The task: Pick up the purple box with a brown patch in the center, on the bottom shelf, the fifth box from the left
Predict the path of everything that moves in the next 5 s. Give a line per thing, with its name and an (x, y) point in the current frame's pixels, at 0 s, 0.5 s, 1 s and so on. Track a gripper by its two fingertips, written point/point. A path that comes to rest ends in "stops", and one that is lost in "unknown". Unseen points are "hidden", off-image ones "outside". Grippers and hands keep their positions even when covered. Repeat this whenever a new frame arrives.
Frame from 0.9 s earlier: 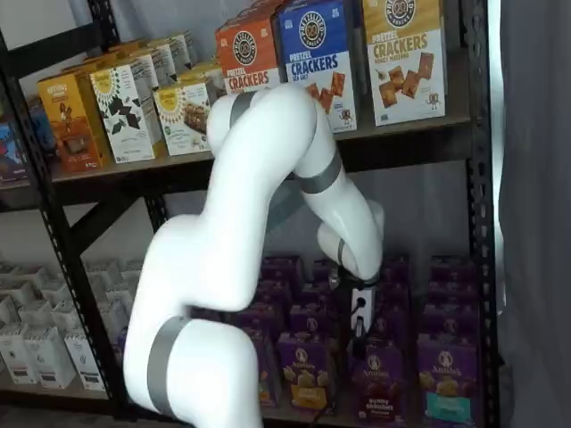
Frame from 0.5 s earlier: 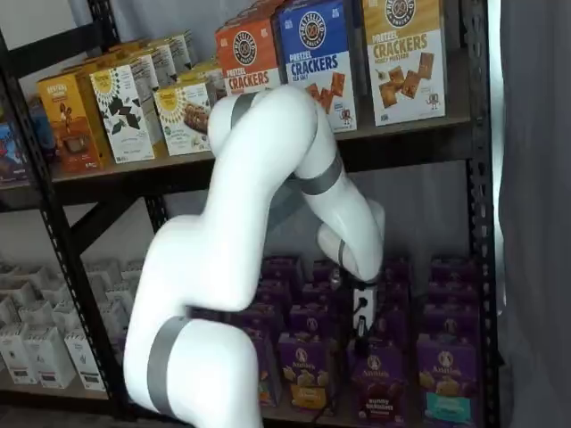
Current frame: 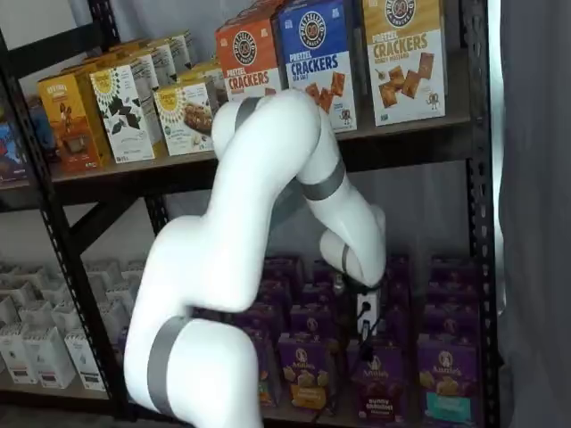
gripper: (366, 356)/(369, 325) (367, 358)/(370, 329) (373, 361)/(376, 331) (376, 362)/(378, 333) (375, 365)/(378, 336) (376, 364)/(379, 340) (375, 362)/(377, 346) (374, 362)/(375, 348) (375, 361)/(376, 351) (375, 361)/(376, 351) (369, 363)/(370, 353)

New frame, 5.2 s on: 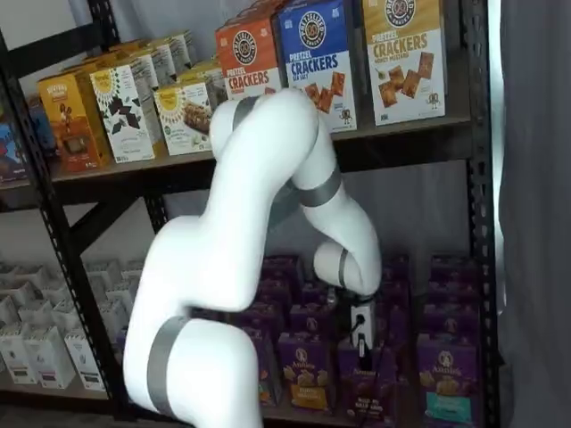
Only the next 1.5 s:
purple bunny grahams box with brown patch: (368, 382) (362, 380) (354, 379) (346, 379)
gripper: (366, 363)/(367, 353) (360, 361)/(361, 349) (352, 359)/(354, 347) (339, 359)/(341, 347)

